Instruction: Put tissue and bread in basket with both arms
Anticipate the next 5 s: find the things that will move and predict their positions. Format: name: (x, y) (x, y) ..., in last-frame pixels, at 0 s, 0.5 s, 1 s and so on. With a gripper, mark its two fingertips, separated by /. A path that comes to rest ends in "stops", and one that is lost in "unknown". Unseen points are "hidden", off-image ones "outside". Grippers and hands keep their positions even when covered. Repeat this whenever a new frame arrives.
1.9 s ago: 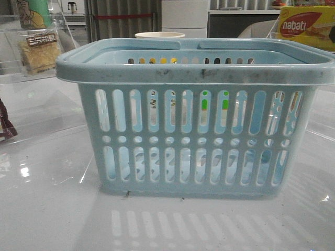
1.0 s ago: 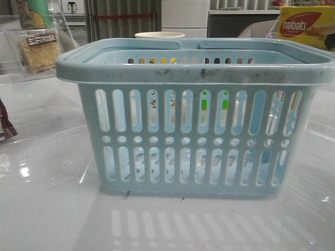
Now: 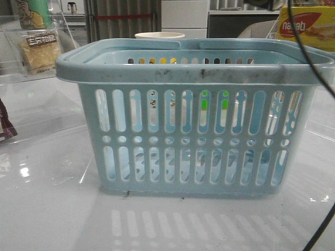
small black tissue pack: (264, 2) (250, 74) (236, 146) (233, 161) stops
left gripper: outside outside outside outside outside outside outside (50, 28)/(47, 43) (51, 27)/(39, 41) outside outside

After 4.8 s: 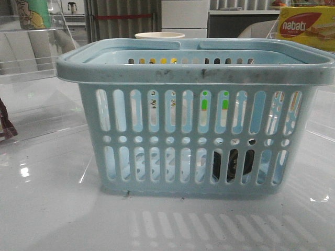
bread in clear wrapper: hidden (149, 38) (146, 116) (138, 129) (133, 137) stops

